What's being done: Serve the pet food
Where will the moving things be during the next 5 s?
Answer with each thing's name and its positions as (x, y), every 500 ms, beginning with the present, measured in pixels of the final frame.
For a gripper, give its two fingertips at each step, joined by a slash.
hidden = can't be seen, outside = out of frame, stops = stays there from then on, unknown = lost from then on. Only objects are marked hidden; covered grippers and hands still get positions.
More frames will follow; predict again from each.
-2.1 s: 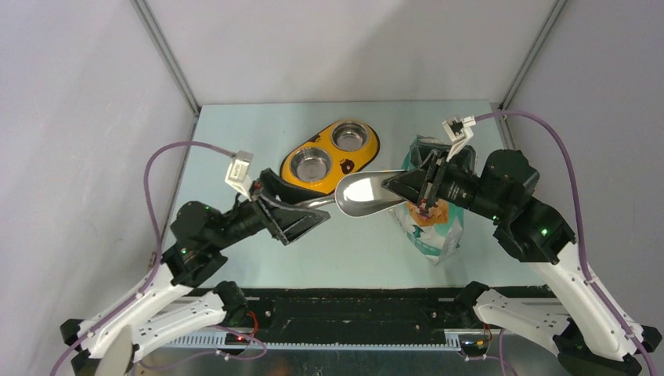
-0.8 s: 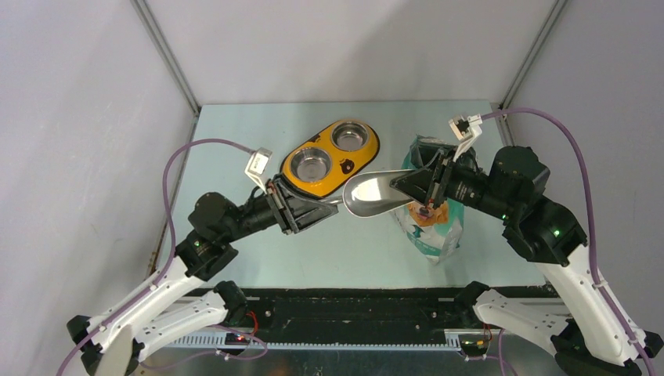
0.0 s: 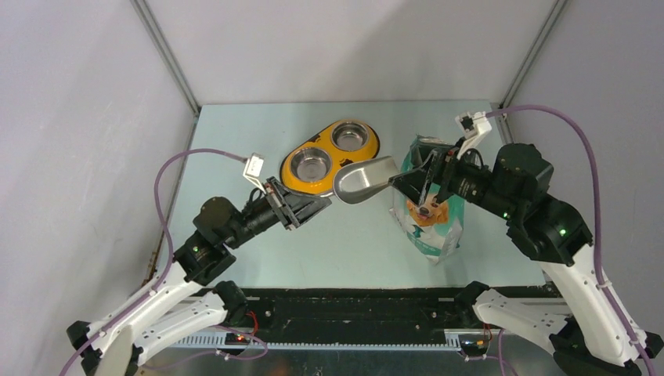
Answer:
metal scoop: (355, 184) (339, 186) (324, 186) (310, 186) (294, 189) (279, 194) (294, 209) (307, 224) (321, 221) (339, 217) (356, 213)
teal dog food bag: (430, 200) (430, 200) (430, 199) (428, 200) (400, 216) (372, 232) (371, 235) (369, 238) (374, 235) (381, 232) (388, 229)
robot's left gripper: (327, 197)/(329, 198) (315, 200)/(318, 200) (306, 203)/(310, 204) (289, 202)/(292, 203) (271, 204)/(275, 205) (258, 210)/(262, 210) (277, 228)/(282, 228) (291, 230)/(297, 228) (303, 226)/(310, 223) (321, 225)/(327, 223) (346, 226)/(350, 225)
robot's right gripper: (390, 178)/(411, 168) (441, 149)/(482, 142) (444, 158)/(476, 141) (442, 154)/(442, 154) (381, 170)/(381, 170) (336, 179)/(336, 179) (332, 191)/(332, 191) (332, 198)/(332, 198) (332, 195)/(332, 195) (341, 189)/(341, 189) (353, 187)/(353, 187)

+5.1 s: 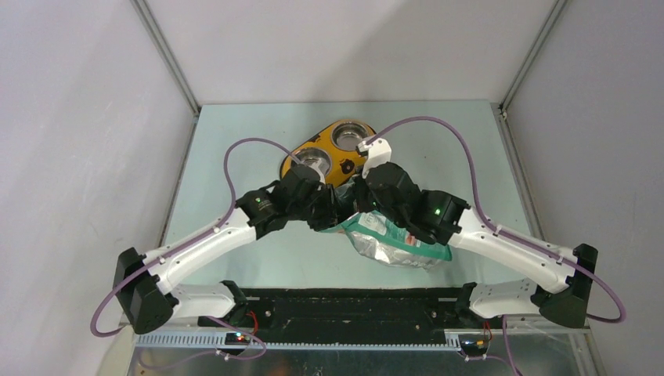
metal scoop: (358, 213) (358, 216) (350, 218) (343, 221) (342, 220) (344, 219) (355, 209) (358, 204) (355, 204) (345, 210) (334, 216)
robot's left gripper: (347, 225)/(351, 224) (344, 221)/(348, 220) (330, 227)/(333, 225) (318, 230)/(321, 229) (316, 230)/(319, 228) (319, 228)/(321, 225) (340, 214)/(342, 210) (352, 206)/(355, 203) (338, 209)/(341, 206) (321, 217)/(324, 214) (307, 224)/(309, 220)
robot's right gripper: (354, 187)/(354, 187) (363, 187)/(363, 187) (365, 191)/(365, 191) (365, 192)/(365, 192) (361, 200)/(361, 200) (364, 200)/(364, 200) (383, 185)/(383, 185) (408, 180)/(408, 180) (392, 178)/(392, 178) (374, 188)/(374, 188) (361, 193)/(361, 193)

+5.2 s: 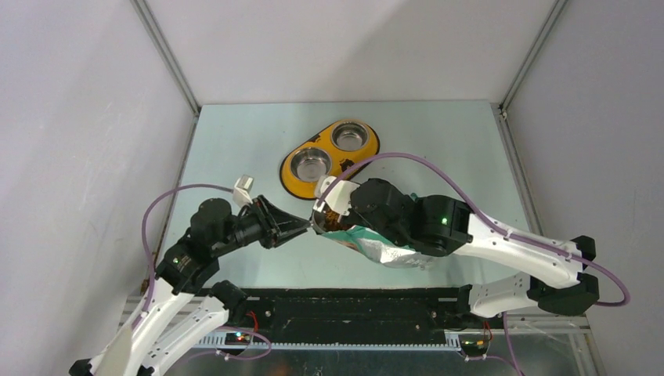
metal scoop: (331, 218) (335, 216) (323, 219) (322, 220) (325, 216) (322, 218) (318, 219) (304, 216) (307, 216) (313, 213) (316, 212)
teal dog food bag: (381, 232) (379, 230) (380, 230) (381, 231) (384, 231) (383, 231) (383, 231) (384, 231) (386, 231) (391, 229) (394, 228)
robot's left gripper: (307, 224)/(309, 221) (312, 222)/(314, 218) (297, 225)/(299, 221) (297, 228)/(299, 225) (304, 226)/(304, 224) (299, 227)/(299, 224) (291, 225)/(293, 222) (275, 224)/(277, 222) (278, 225)/(279, 223) (288, 224)/(288, 223) (292, 221)/(291, 220)
robot's right gripper: (355, 196)/(355, 196) (337, 199)/(337, 199) (343, 197)/(343, 197) (344, 197)/(344, 197) (352, 192)/(352, 192) (351, 193)/(351, 193) (351, 194)/(351, 194) (356, 190)/(356, 190) (359, 188)/(359, 188) (363, 186)/(363, 186) (364, 184)/(364, 184)

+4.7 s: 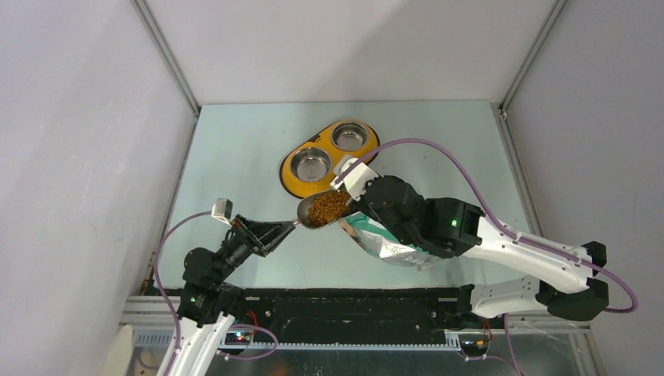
metal scoop: (316, 212) (315, 211) (310, 207) (301, 198) (285, 179) (282, 165) (286, 162) (287, 166) stops
robot's left gripper: (292, 222)/(291, 220) (291, 221)/(290, 219) (284, 219)/(283, 217) (275, 212)/(274, 211) (262, 201)/(260, 200) (260, 187)/(257, 186) (266, 181)/(265, 178) (272, 184)/(272, 180) (271, 190)/(273, 186) (274, 184)/(276, 180) (277, 176)/(280, 172)
robot's right gripper: (364, 185)/(364, 185) (365, 184)/(365, 184) (372, 180)/(372, 180) (374, 179)/(374, 179) (376, 178)/(376, 178) (384, 177)/(384, 177) (393, 175)/(393, 175) (399, 170)/(399, 170) stops

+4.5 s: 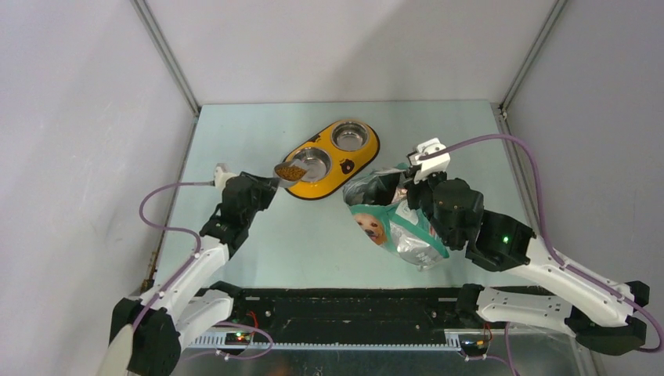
metal scoop: (287, 173) (290, 170) (292, 167) (293, 166) (293, 162) (292, 162) (290, 164) (289, 158) (288, 158) (294, 152) (297, 150)
teal dog food bag: (397, 217) (396, 218) (395, 219) (395, 219) (394, 219) (393, 219) (392, 219) (391, 219) (398, 214) (423, 206) (430, 188)
robot's left gripper: (275, 183)/(277, 179) (277, 176)/(280, 172) (281, 173)/(284, 169) (287, 169)/(290, 165) (287, 164)/(290, 161) (285, 164)/(289, 161) (283, 162)/(287, 158) (282, 159)/(287, 156) (274, 158)/(279, 155) (278, 156)/(283, 153) (281, 156)/(286, 153)
robot's right gripper: (406, 169)/(406, 169) (403, 172)/(403, 172) (398, 175)/(398, 175) (397, 175)/(397, 175) (395, 175)/(395, 175) (393, 175)/(393, 175) (392, 176)/(392, 176) (390, 177)/(390, 177) (396, 170)/(396, 170) (448, 145)/(448, 145) (445, 109)/(445, 109)

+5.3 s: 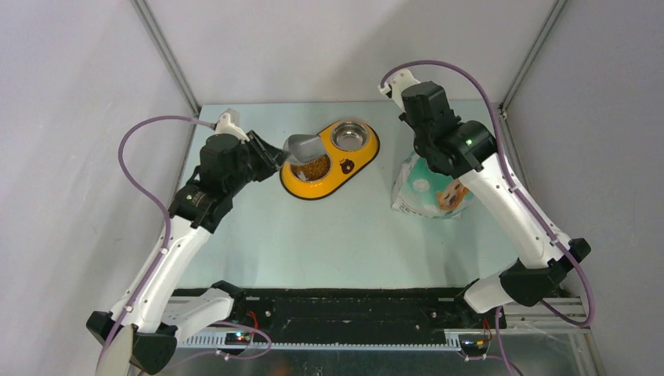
metal scoop: (299, 150) (300, 150) (303, 153) (309, 158) (309, 157) (303, 157) (303, 157) (315, 156) (316, 160) (299, 170) (299, 175)
teal dog food bag: (432, 178) (433, 177) (435, 176) (436, 176) (437, 175) (417, 163) (422, 146) (413, 162) (397, 174) (381, 182) (367, 189)
robot's left gripper: (283, 156)/(287, 153) (280, 155)/(284, 153) (284, 159)/(288, 157) (291, 163)/(295, 161) (291, 163)/(295, 161) (284, 164)/(289, 162) (282, 163)/(286, 161) (296, 162)/(300, 161) (289, 167)/(292, 166) (269, 179)/(272, 178) (265, 178)/(268, 177)
robot's right gripper: (441, 113)/(441, 113) (429, 90)/(429, 90) (437, 132)/(474, 109) (447, 138)/(475, 109) (444, 125)/(444, 125) (424, 108)/(424, 108) (447, 97)/(447, 97) (418, 131)/(418, 131) (388, 132)/(388, 132) (366, 127)/(366, 127) (359, 131)/(359, 131)

